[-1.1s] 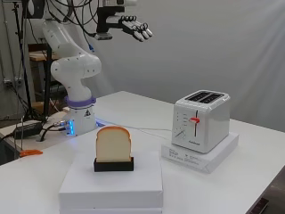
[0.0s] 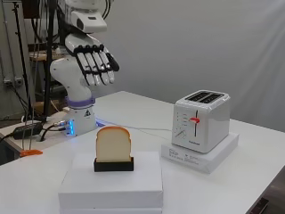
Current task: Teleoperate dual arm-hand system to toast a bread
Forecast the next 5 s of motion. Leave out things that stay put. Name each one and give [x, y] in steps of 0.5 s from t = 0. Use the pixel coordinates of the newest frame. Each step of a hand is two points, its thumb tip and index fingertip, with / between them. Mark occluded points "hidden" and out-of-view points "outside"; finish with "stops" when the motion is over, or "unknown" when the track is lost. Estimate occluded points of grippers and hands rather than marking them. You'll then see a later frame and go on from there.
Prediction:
slice of bread: [114, 147] [119, 138] [124, 130] [143, 112] [204, 70] [215, 83] [209, 94] [210, 100] [210, 101] [209, 105] [208, 108]
red toaster lever: [195, 120] [195, 120] [195, 120] [195, 120] [195, 120] [195, 120] [195, 120] [195, 120] [194, 121] [194, 126] [193, 131]
five-fingered robot hand: [117, 69]/[112, 82] [120, 84]/[118, 93] [122, 99]/[124, 103] [139, 102]/[145, 101] [200, 67]/[214, 61] [211, 79]/[227, 79] [206, 87]/[223, 88] [206, 92]/[224, 95] [196, 118]/[199, 137] [194, 131]/[199, 149] [192, 144]/[199, 161]

